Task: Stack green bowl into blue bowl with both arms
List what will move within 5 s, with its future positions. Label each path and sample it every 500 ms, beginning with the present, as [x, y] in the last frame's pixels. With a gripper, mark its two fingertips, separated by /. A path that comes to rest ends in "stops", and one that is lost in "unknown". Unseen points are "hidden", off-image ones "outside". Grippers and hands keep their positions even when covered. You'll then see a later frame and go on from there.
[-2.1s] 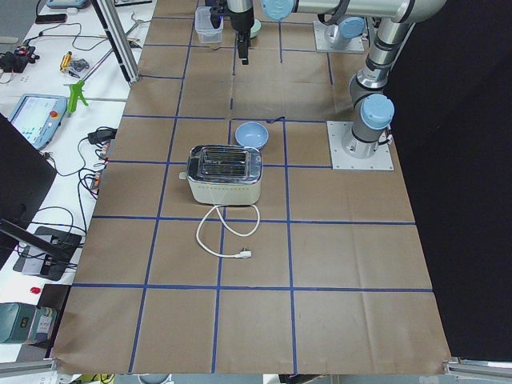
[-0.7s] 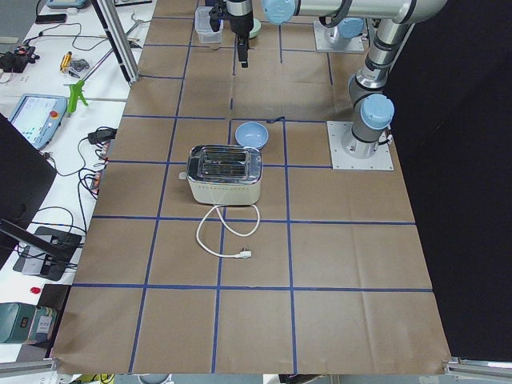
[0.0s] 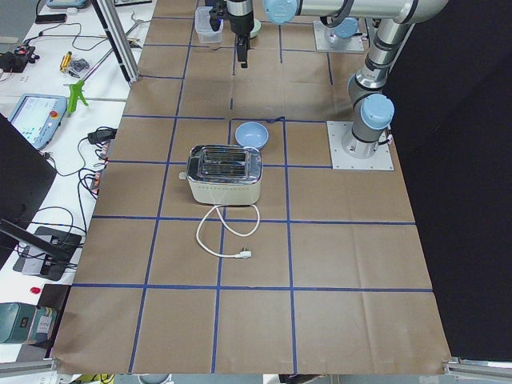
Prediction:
blue bowl: [251, 135] [251, 135] [251, 135] [251, 135] [251, 135] [250, 134] [246, 133] [242, 131] [237, 108] [232, 79] [235, 73]
robot's left gripper: [245, 68]/[247, 51] [244, 68]/[247, 52] [238, 81]/[241, 63] [234, 106]/[237, 89] [245, 125]/[247, 109] [252, 129]/[254, 114] [253, 128]/[254, 122] [247, 122]/[247, 121] [238, 94]/[238, 94] [238, 67]/[239, 67] [243, 65]/[244, 64]
robot's right gripper: outside outside outside outside [255, 3]/outside [251, 18]/[252, 8] [251, 25]/[251, 15] [251, 27]/[251, 18] [251, 25]/[251, 21] [249, 21]/[249, 20] [244, 2]/[244, 2]

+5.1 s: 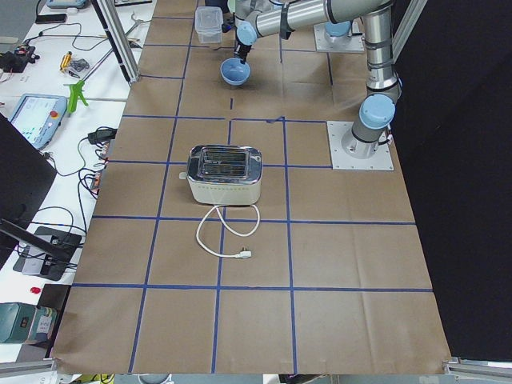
green bowl: hidden hidden hidden hidden hidden hidden [242, 47] [238, 57] [233, 66] [233, 68] [233, 70]
robot's left gripper: [243, 65]/[244, 65] [242, 69]/[244, 67] [237, 57]/[245, 48] [242, 50]/[248, 37] [248, 63]/[250, 48] stops
robot's right gripper: outside outside outside outside outside [243, 28]/[243, 27] [247, 42]/[247, 41] [239, 52]/[240, 52] [238, 58]/[238, 57] [237, 61]/[238, 57] [233, 47]/[236, 35]

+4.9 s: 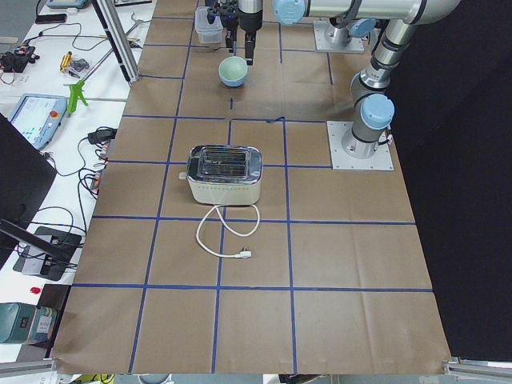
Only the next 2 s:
robot's right gripper: [233, 51]/[236, 40] [240, 22]/[243, 10] outside outside outside

